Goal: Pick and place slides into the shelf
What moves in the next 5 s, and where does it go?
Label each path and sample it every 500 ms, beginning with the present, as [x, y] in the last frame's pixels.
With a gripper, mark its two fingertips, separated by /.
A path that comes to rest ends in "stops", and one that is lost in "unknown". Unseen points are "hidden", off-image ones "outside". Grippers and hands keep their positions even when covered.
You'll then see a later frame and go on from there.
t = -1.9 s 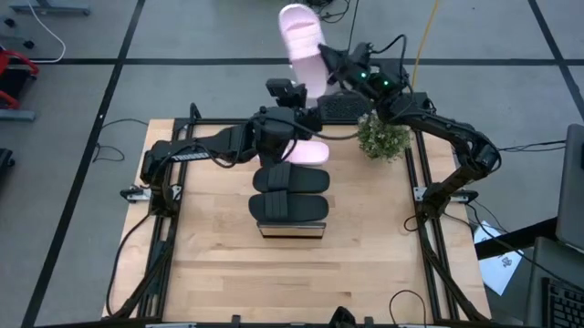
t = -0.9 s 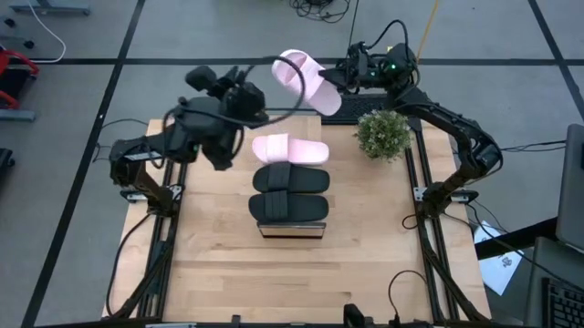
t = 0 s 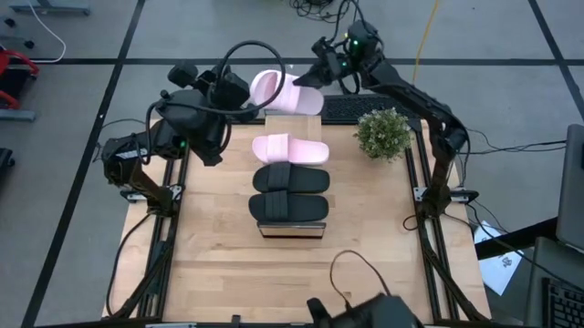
pink slide sandal: [287, 93] [290, 100] [294, 107] [293, 114] [290, 119] stops
robot's left gripper: [220, 60]/[226, 64] [198, 48]/[205, 52] [186, 39]/[194, 43] [186, 39]/[193, 42] [186, 39]/[193, 42] [186, 39]/[193, 42] [186, 38]/[194, 42] [186, 38]/[194, 42] [186, 38]/[194, 42] [186, 38]/[194, 42] [184, 34]/[191, 37]
robot's right gripper: [295, 83]/[295, 83] [295, 88]/[295, 88] [296, 98]/[296, 98] [289, 104]/[289, 104] [289, 108]/[289, 108] [288, 111]/[288, 111] stops

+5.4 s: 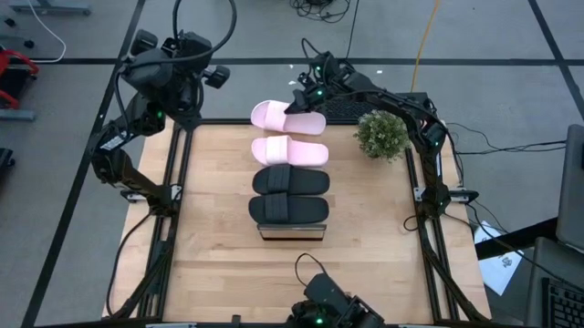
robot's left gripper: [180, 30]/[188, 34] [181, 26]/[189, 30] [178, 23]/[186, 26] [179, 22]/[187, 26] [180, 22]/[187, 25] [180, 22]/[187, 25] [180, 22]/[187, 25] [180, 22]/[187, 25] [179, 21]/[187, 25] [174, 16]/[182, 19] [174, 15]/[182, 18]

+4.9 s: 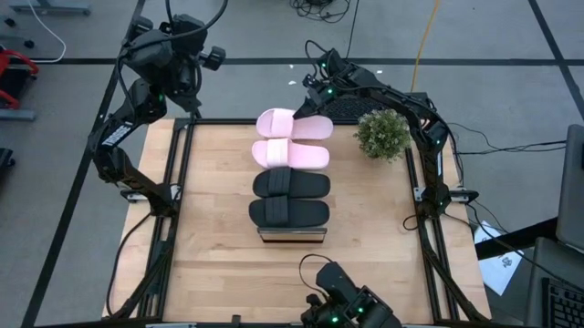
robot's left gripper: [174, 15]/[182, 18] [174, 15]/[182, 18] [176, 14]/[184, 17] [176, 14]/[184, 17] [176, 14]/[184, 17] [237, 53]/[242, 58] [258, 72]/[261, 76] [266, 94]/[266, 99] [267, 102]/[269, 104] [268, 111]/[272, 113] [269, 116]/[277, 119]
robot's right gripper: [293, 117]/[294, 117] [294, 119]/[295, 120] [295, 122]/[296, 124] [294, 120]/[295, 122] [299, 106]/[299, 109] [314, 87]/[313, 88] [313, 103]/[313, 103] [318, 93]/[318, 89] [330, 84]/[331, 79] stops

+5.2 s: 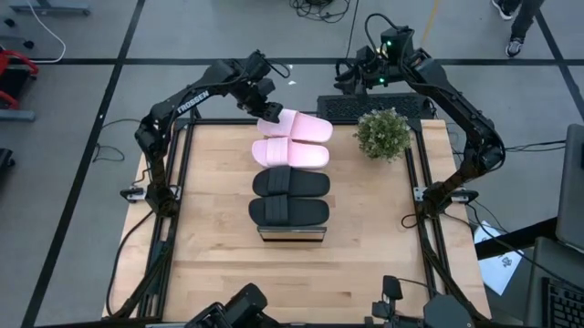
robot's left gripper: [269, 119]/[277, 122] [271, 117]/[279, 120] [273, 125]/[281, 127] [280, 124]/[280, 124] [280, 124]/[280, 124] [279, 127]/[279, 127] [275, 125]/[275, 125] [273, 125]/[273, 125] [272, 123]/[273, 123] [275, 123]/[277, 123] [269, 124]/[275, 124]

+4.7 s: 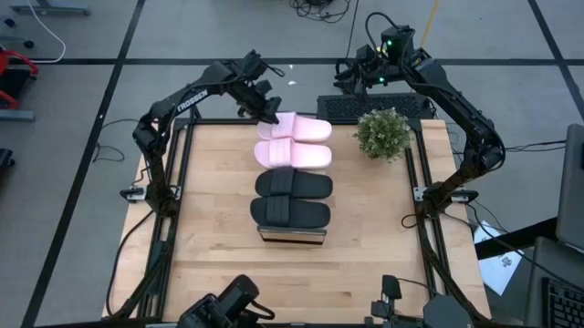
robot's left gripper: [273, 123]/[277, 123] [268, 119]/[274, 118] [286, 119]/[291, 118] [288, 121]/[293, 122] [244, 80]/[252, 81] [230, 80]/[238, 81] [227, 82]/[235, 83] [226, 83]/[234, 85] [206, 106]/[214, 109] [189, 125]/[195, 131] [216, 166]/[217, 173]
robot's right gripper: [333, 83]/[335, 78] [333, 83]/[335, 78] [333, 82]/[334, 77] [335, 95]/[336, 90] [323, 132]/[323, 126] [321, 139]/[322, 133] [323, 141]/[324, 135] [326, 131]/[327, 125] [354, 117]/[356, 109] [392, 121]/[394, 114] [385, 154]/[384, 148]

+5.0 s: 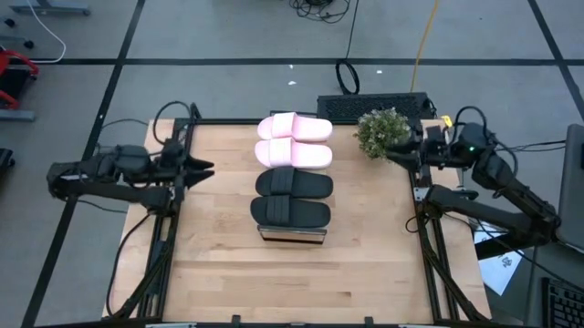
robot's left gripper: [216, 166]/[217, 173] [229, 189]/[229, 197] [228, 211]/[226, 220] [223, 214]/[223, 223] [222, 207]/[223, 216] [223, 207]/[225, 216] [224, 210]/[225, 218] [224, 222]/[224, 232] stops
robot's right gripper: [385, 154]/[384, 148] [379, 178]/[376, 171] [388, 191]/[385, 184] [375, 185]/[373, 179] [368, 182]/[368, 176] [365, 172]/[366, 167] [364, 169]/[366, 164] stops

